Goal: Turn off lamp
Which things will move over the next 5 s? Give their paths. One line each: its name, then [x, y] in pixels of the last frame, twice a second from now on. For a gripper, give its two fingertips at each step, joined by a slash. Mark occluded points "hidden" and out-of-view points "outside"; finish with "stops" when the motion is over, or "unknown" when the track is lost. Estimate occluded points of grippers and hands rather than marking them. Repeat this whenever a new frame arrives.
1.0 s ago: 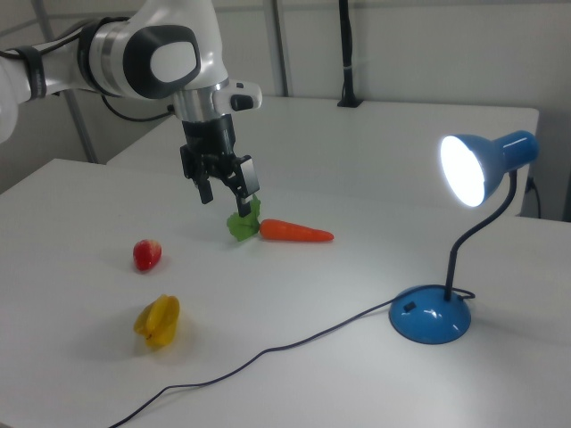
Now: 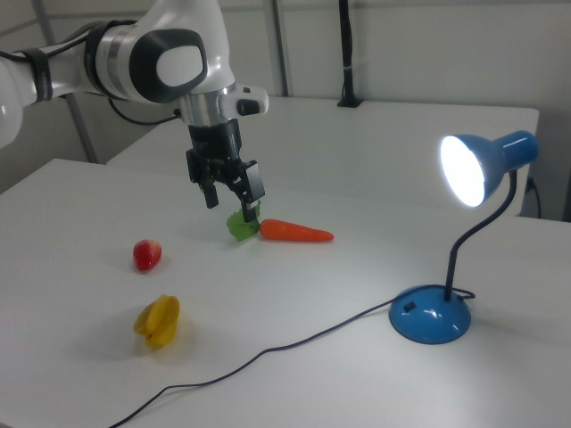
gripper: [250, 220]/[216, 207] [261, 231]/[245, 221] [319, 226]/[318, 226] [389, 249]/[389, 249] [410, 266]/[410, 266] [418, 296]/[417, 295] [413, 306]/[413, 305] [408, 309]/[408, 308] stops

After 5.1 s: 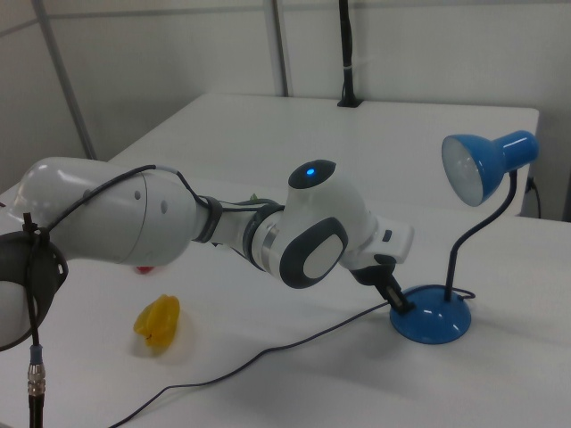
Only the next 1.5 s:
gripper: [405, 310]/[404, 310] [381, 300]/[380, 300] [249, 241]/[249, 241] [191, 220]/[173, 214]

